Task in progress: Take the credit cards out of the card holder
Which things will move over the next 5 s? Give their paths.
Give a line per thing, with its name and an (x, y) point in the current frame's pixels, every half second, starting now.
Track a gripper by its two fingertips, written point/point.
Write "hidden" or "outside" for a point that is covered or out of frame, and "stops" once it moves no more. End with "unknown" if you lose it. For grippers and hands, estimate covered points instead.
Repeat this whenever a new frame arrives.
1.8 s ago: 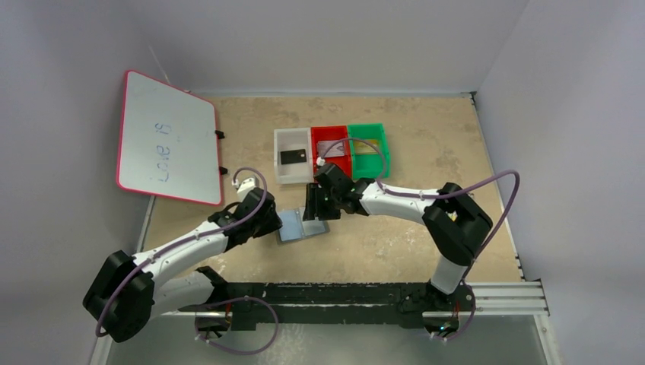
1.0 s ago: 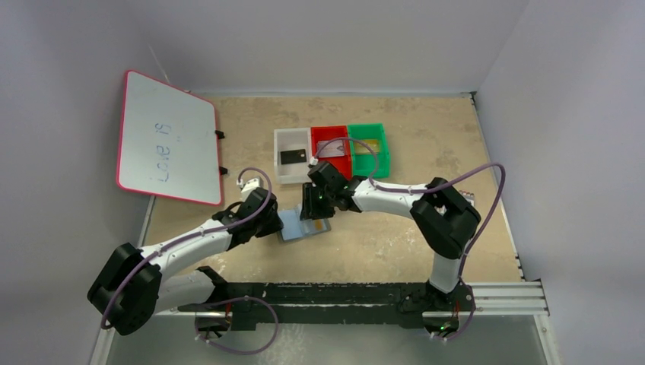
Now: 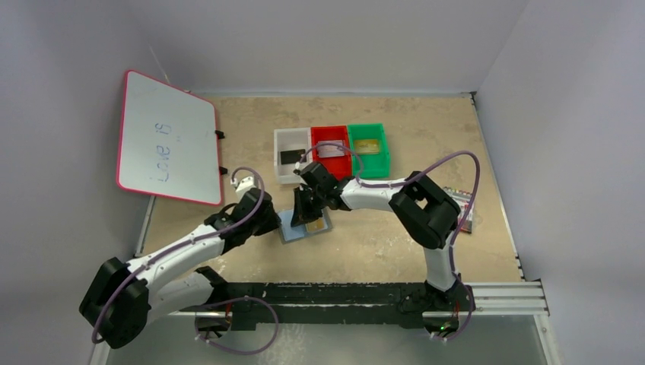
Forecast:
gold credit card: (314, 219) (314, 219) (314, 219) (314, 219) (313, 218) (312, 218) (309, 220) (304, 221) (304, 221) (302, 220) (296, 220)
robot's left gripper: (273, 222)/(280, 219) (295, 211)/(300, 208) (294, 222)/(297, 220) (302, 221)/(306, 218) (305, 220)/(309, 217) (307, 220)/(307, 219) (303, 221)/(303, 221) (299, 223)/(299, 223) (299, 224)/(301, 222) (302, 224)/(303, 223) (296, 225)/(296, 225)
robot's right gripper: (291, 225)/(291, 225) (295, 225)/(295, 225) (304, 222)/(304, 222) (319, 212)/(319, 212) (320, 218)/(320, 218) (319, 218)/(319, 218) (318, 217)/(318, 217) stops

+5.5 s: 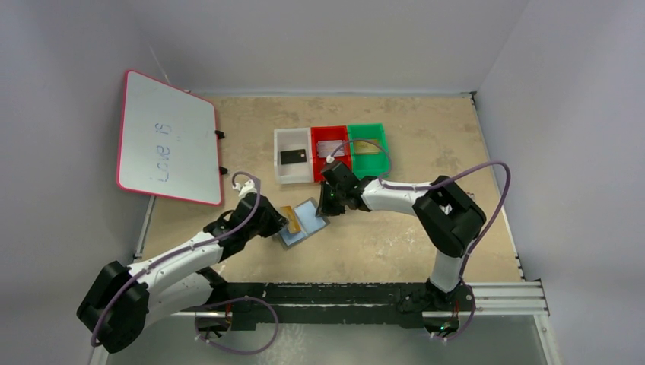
gold credit card: (289, 220) (293, 210) (297, 197) (306, 191) (309, 191) (309, 191) (320, 178) (347, 153) hidden hidden hidden
robot's left gripper: (288, 221)/(288, 221) (288, 217)/(288, 217) (294, 203)/(294, 203) (302, 194)/(302, 194) (304, 194)/(304, 194) (302, 194)/(302, 194) (281, 193)/(290, 190) (271, 196)/(282, 190) (271, 199)/(283, 194) (269, 202)/(282, 196) (267, 203)/(280, 197)
robot's right gripper: (316, 214)/(316, 214) (310, 202)/(316, 203) (309, 195)/(320, 195) (311, 186)/(317, 183) (311, 189)/(311, 188) (311, 190)/(311, 190) (317, 177)/(317, 177) (359, 148)/(359, 148) (369, 143)/(369, 143) (366, 140)/(366, 140) (362, 144)/(362, 144)

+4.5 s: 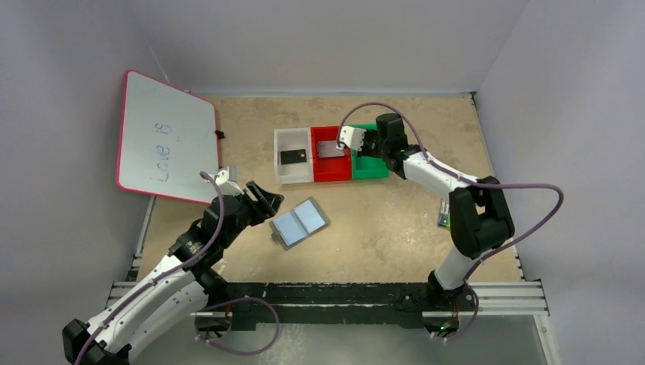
robot's right gripper: (365, 140)/(365, 140) (362, 144)/(362, 144) (362, 143)/(362, 143) (361, 142)/(361, 141) (363, 144)/(363, 138) (363, 138)/(365, 130) (364, 129)/(368, 123) (364, 148)/(364, 148) (362, 162)/(362, 162) (361, 152)/(361, 152) (361, 156)/(361, 156)

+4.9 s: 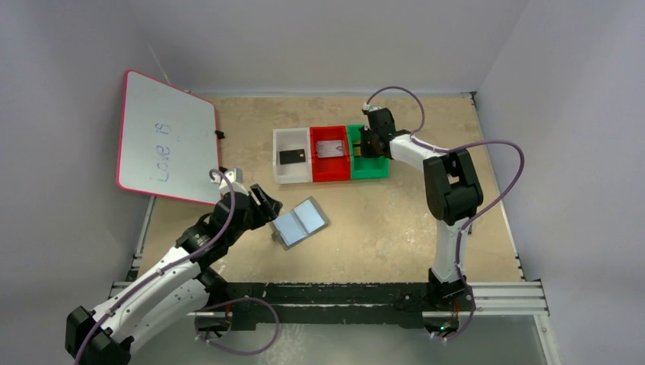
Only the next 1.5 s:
robot's left gripper: (268, 209)/(281, 203) (268, 208)/(281, 202) (268, 208)/(282, 202) (236, 183)/(256, 171)
robot's right gripper: (361, 154)/(361, 154) (360, 156)/(360, 156) (359, 152)/(359, 152) (371, 111)/(400, 108)

